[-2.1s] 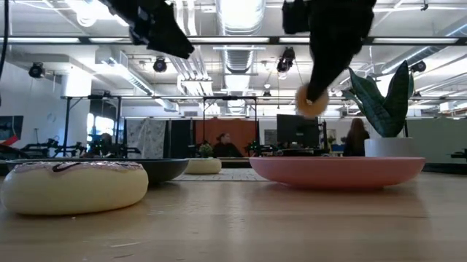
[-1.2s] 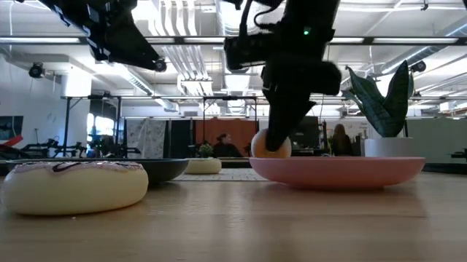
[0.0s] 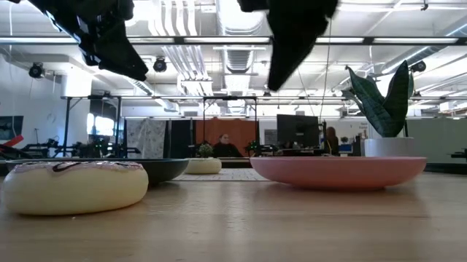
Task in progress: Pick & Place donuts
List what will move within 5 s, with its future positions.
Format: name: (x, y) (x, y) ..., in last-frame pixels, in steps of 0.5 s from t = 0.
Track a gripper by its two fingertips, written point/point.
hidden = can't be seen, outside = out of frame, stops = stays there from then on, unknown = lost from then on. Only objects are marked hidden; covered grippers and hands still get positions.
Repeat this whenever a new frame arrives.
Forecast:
pink iced donut with chocolate drizzle: (74, 188) (74, 188) (74, 188) (74, 188) (74, 188) (74, 188) (74, 188) (74, 188) (94, 175) (135, 151) (140, 152)
robot's left gripper: (144, 75)/(146, 70) (145, 74)/(147, 70) (145, 74)/(147, 69) (145, 74)/(147, 69) (145, 74)/(147, 69) (147, 73)/(148, 67) (115, 46)/(104, 25) outside outside outside outside
robot's right gripper: (272, 92)/(273, 93) (259, 46)/(269, 50) (260, 46)/(269, 48) (260, 46)/(268, 48) (243, 41)/(254, 52) (233, 45)/(246, 65) (180, 108)/(206, 132) (105, 144)/(145, 166) (113, 185)/(150, 197) (166, 113)/(167, 114) (147, 139)/(154, 143)

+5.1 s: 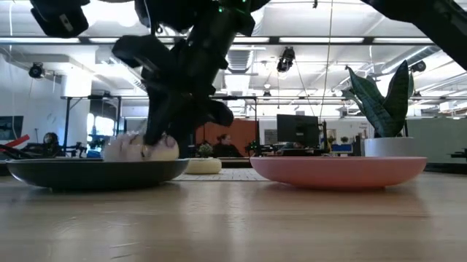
pink iced donut with chocolate drizzle: (141, 152) (140, 157) (139, 161) (138, 165) stops
pale donut with glossy icing: (202, 166) (202, 166) (202, 166) (202, 166) (183, 147) (142, 126) (120, 152) (117, 161) stops
robot's left gripper: outside (82, 6)/outside (84, 7)/outside (87, 8)/outside (86, 8)/outside outside outside (86, 24)/(80, 2) (84, 102)/(90, 98) (85, 133)/(93, 131) (76, 160)/(83, 160)
robot's right gripper: (150, 142)/(161, 148) (157, 110)/(178, 121) (201, 142)/(218, 145) (203, 162)/(217, 163) (199, 159)/(199, 159) (132, 115)/(133, 115) (132, 142)/(145, 149) (136, 113)/(153, 123) (169, 95)/(184, 102) stops

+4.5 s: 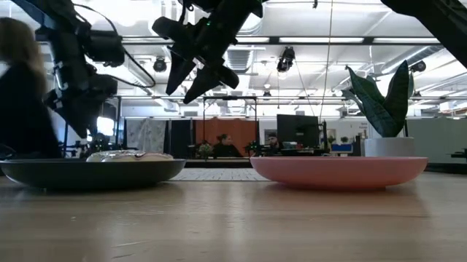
donut with reddish-pink icing: hidden hidden hidden (107, 120) (89, 135) (74, 143) (64, 138) (69, 119) (75, 115) (76, 118) (70, 125)
robot's left gripper: (85, 133)/(93, 131) (76, 160)/(83, 160) (86, 167)/(90, 167) (105, 125)/(105, 125) (95, 108)/(95, 108) (78, 153)/(78, 153) (72, 137)/(74, 132) (83, 125)/(82, 121) (87, 118)/(84, 114) (86, 126)/(85, 122) (82, 127)/(80, 122)
robot's right gripper: (169, 95)/(184, 102) (170, 95)/(184, 102) (172, 97)/(185, 103) (182, 77)/(194, 84) (190, 76)/(201, 83) (186, 61)/(199, 71) (186, 57)/(200, 67) (185, 57)/(199, 69) (111, 43)/(119, 59) (94, 61)/(98, 70) (66, 80)/(71, 89)

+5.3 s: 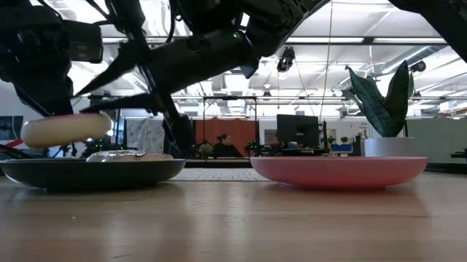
donut with reddish-pink icing: (66, 130) (66, 141) (64, 153) stops
robot's left gripper: (73, 130)/(72, 125) (71, 133)/(68, 126) (77, 110)/(69, 99) (100, 53)/(79, 16) outside (118, 41)/(96, 12) (110, 88)/(91, 64) (111, 104)/(96, 82) (112, 61)/(95, 35) (114, 69)/(96, 57) (117, 76)/(100, 63)
robot's right gripper: (75, 100)/(80, 109) (75, 99)/(80, 107) (86, 61)/(91, 69) (200, 40)/(203, 46) outside (311, 40)/(311, 45) (339, 109)/(339, 113) (355, 136)/(355, 139) stops

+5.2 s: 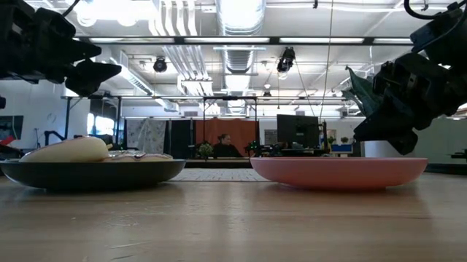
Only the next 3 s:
robot's right gripper: (354, 136)/(354, 139) (360, 119)/(359, 123) (387, 31)/(381, 35) (388, 50)/(383, 54) stops

